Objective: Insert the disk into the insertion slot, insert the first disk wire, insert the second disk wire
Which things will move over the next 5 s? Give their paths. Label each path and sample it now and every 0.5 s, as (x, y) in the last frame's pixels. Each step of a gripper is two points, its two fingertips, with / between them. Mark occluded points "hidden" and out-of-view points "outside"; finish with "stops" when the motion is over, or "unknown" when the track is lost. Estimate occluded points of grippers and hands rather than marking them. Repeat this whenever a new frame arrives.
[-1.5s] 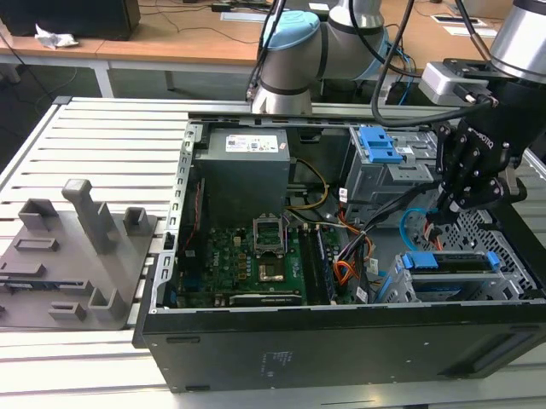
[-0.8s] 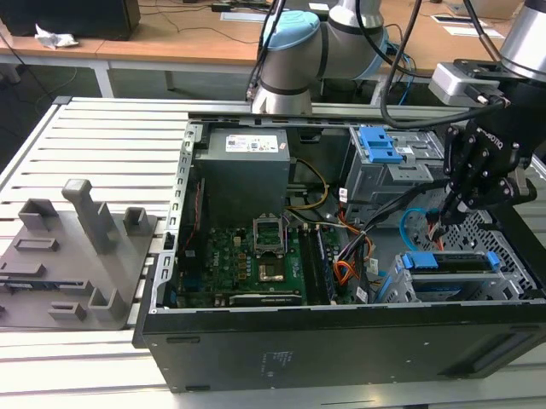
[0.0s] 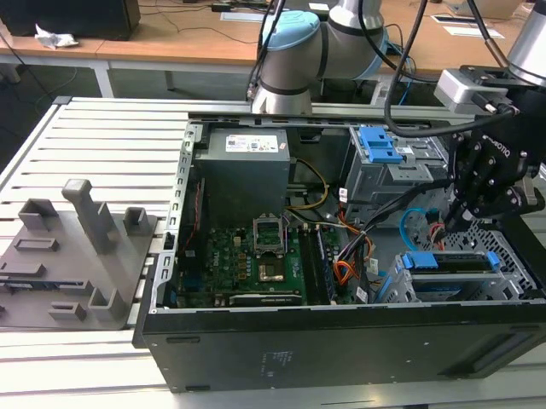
multicolored power cable with black connector: (438, 235) (441, 238) (444, 241) (446, 243) stops
gripper: (451, 220)/(454, 224) (456, 227)/(459, 232) (460, 236)/(464, 241) (464, 242)/(467, 248) stops

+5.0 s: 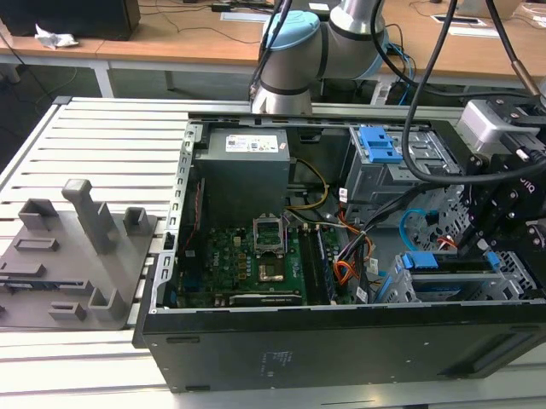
gripper: (465, 245)/(468, 250) (466, 245)/(469, 251) (467, 246)/(471, 251) (468, 246)/(472, 251) (467, 245)/(470, 251) (465, 244)/(468, 250) (466, 246)/(469, 251) (465, 247)/(468, 252) (465, 247)/(468, 253) (468, 238)/(475, 249) (477, 227)/(485, 238)

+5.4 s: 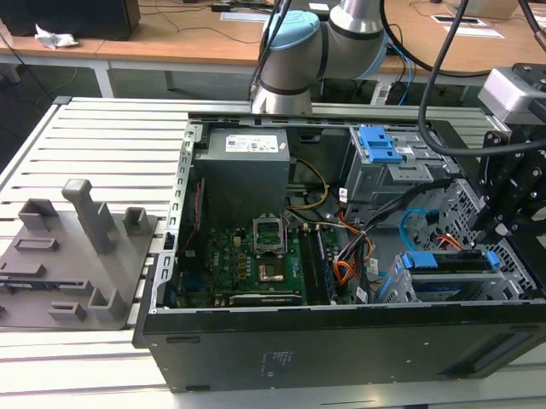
gripper: (478, 226)/(485, 237) (478, 226)/(485, 237) (482, 231)/(482, 232) (482, 231)/(482, 232) (472, 231)/(472, 232) (465, 232)/(465, 233) (465, 233)/(465, 233) (465, 233)/(465, 233) (463, 230)/(467, 236) (460, 224)/(471, 243) (458, 220)/(469, 238)

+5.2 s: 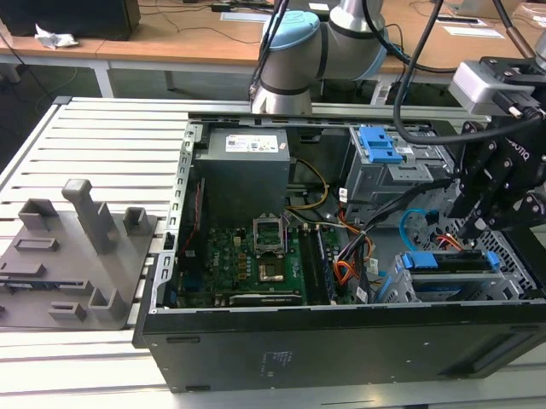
gripper: (456, 215)/(466, 233) (455, 210)/(465, 228) (454, 211)/(466, 228) (453, 210)/(466, 228) (445, 206)/(457, 223) (429, 207)/(441, 224) (424, 209)/(435, 226) (424, 209)/(435, 226) (428, 216)/(431, 220) (428, 216)/(431, 220) (431, 222)/(434, 226)

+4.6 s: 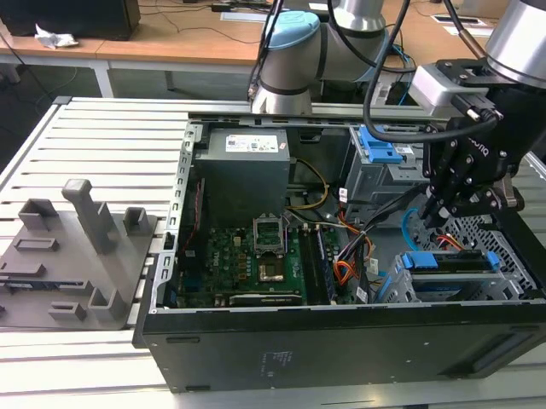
blue SATA data cable: (414, 223) (416, 226) (417, 228) (418, 231) (419, 232) (419, 232) (419, 232) (421, 232) (422, 232) stops
gripper: (428, 217)/(431, 221) (432, 223)/(434, 227) (434, 229)/(437, 233) (437, 231)/(440, 236) (439, 234)/(442, 238) (439, 235)/(442, 239) (439, 235)/(441, 239) (438, 234)/(440, 239) (438, 234)/(440, 239) (438, 234)/(440, 239) (442, 237)/(444, 242)

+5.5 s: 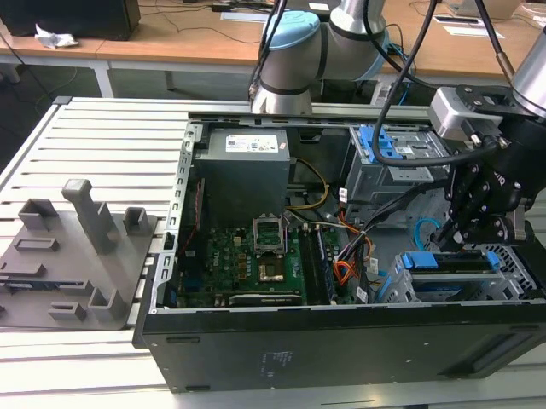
gripper: (446, 240)/(448, 245) (450, 244)/(452, 248) (451, 244)/(453, 249) (452, 246)/(454, 251) (453, 249)/(455, 254) (452, 251)/(454, 256) (453, 245)/(457, 255) (461, 234)/(465, 243) (465, 234)/(465, 235) (452, 232)/(453, 232) (451, 231)/(451, 231)

